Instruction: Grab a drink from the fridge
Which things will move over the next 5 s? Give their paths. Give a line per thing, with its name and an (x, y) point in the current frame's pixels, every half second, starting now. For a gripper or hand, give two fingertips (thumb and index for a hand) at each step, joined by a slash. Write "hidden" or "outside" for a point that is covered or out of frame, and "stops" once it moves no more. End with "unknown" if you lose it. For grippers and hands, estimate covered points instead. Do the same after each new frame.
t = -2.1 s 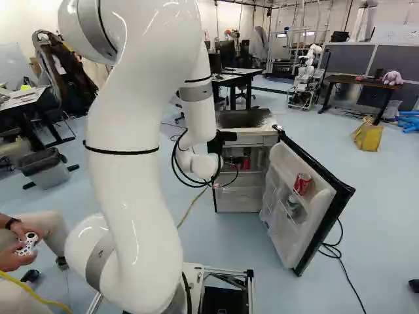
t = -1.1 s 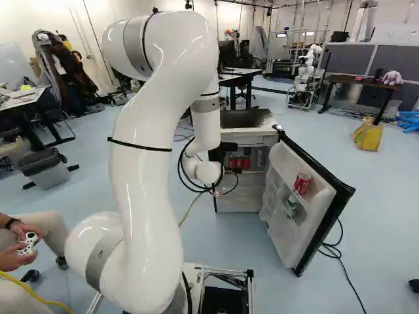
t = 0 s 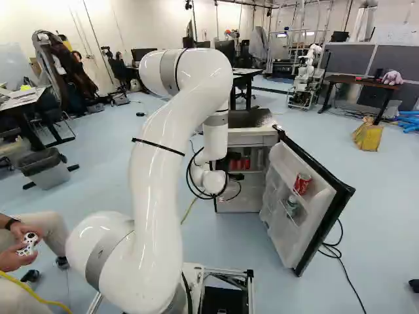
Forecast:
gripper: (217, 175)/(242, 176) (220, 175)/(245, 176) (223, 175)/(247, 175) (226, 176)/(249, 177) (228, 179)/(251, 180) (231, 180)/(252, 181) (232, 179)/(253, 180) (233, 176)/(254, 176) (234, 173)/(254, 174) (236, 173)/(252, 173) (238, 173)/(250, 173)

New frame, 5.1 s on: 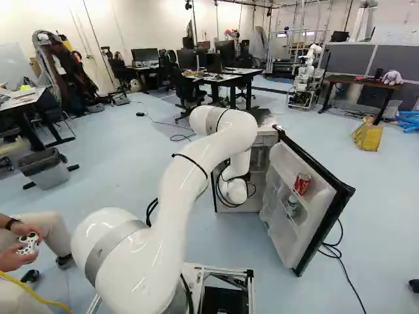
white game controller: (27, 244) (33, 244) (38, 242) stops
gripper: (238, 173)/(250, 173) (238, 173)/(250, 173) (238, 172)/(251, 173) (239, 172)/(252, 172) (240, 170)/(253, 171) (240, 169)/(254, 170) (241, 168)/(254, 168) (241, 166)/(254, 167) stops
hand on the left: (26, 244)/(37, 252) (31, 244)/(42, 252) (36, 243)/(48, 250) stops
hand on the right: (29, 234)/(41, 239) (30, 238)/(45, 239) (34, 237)/(49, 237) (37, 235)/(51, 235) stops

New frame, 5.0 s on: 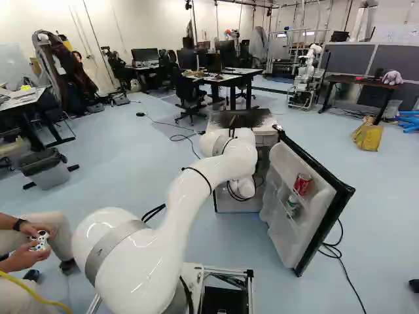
gripper: (241, 164)/(253, 165) (241, 164)/(252, 164) (243, 164)/(250, 164) (243, 162)/(250, 162) (242, 162)/(250, 162) (241, 165)/(249, 165) (239, 168)/(247, 168) (236, 171)/(245, 171) (233, 173)/(242, 173) (228, 175)/(238, 175) (226, 174)/(235, 174)
hand on the left: (39, 242)/(50, 249) (37, 246)/(50, 249) (36, 245)/(50, 250) (37, 244)/(50, 251) (37, 245)/(50, 251) (37, 245)/(50, 251) (36, 244)/(50, 250) (37, 243)/(50, 250) (35, 245)/(48, 251) (31, 245)/(44, 251) (30, 245)/(43, 252)
hand on the right: (37, 235)/(51, 235) (37, 236)/(51, 235) (35, 237)/(51, 236) (35, 238)/(51, 236) (33, 238)/(50, 237) (32, 238)/(50, 237) (32, 238)/(50, 237) stops

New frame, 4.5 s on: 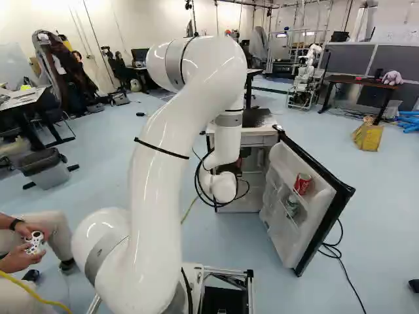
red soda can: hidden hidden hidden hidden hidden (229, 161) (230, 158) (232, 154) (233, 149) (234, 140) (235, 132)
black wheeled office chair: hidden hidden hidden hidden hidden hidden hidden hidden (409, 194) (406, 183) (404, 176)
gripper: (228, 175)/(238, 175) (226, 174)/(235, 174) (223, 172)/(232, 172) (222, 169)/(232, 169) (222, 166)/(231, 166) (223, 162)/(233, 162) (225, 158)/(235, 158) (226, 153)/(237, 153) (228, 147)/(239, 147) (229, 138)/(240, 138) (229, 130)/(240, 130)

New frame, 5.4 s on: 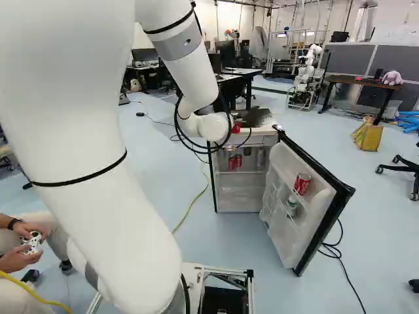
black wheeled office chair: (404, 173) (403, 169) (404, 169) (405, 167) (407, 160) (407, 158) (409, 158) (411, 157) stops

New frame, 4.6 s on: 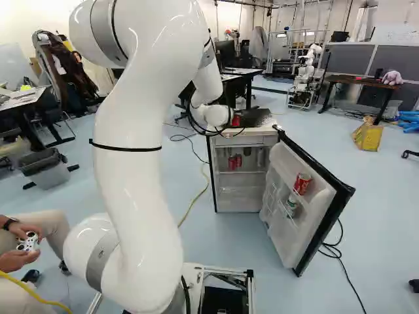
gripper: (227, 117)/(244, 117) (224, 117)/(246, 117) (220, 118)/(248, 118) (219, 120)/(248, 121) (225, 124)/(256, 128) (231, 132)/(263, 138) (239, 139)/(271, 146) (246, 144)/(279, 151) (254, 146)/(290, 154) (266, 148)/(302, 157) (275, 147)/(312, 156)
hand on the left: (27, 253)/(39, 251) (26, 251)/(39, 251) (25, 248)/(39, 251) (22, 243)/(40, 251) stops

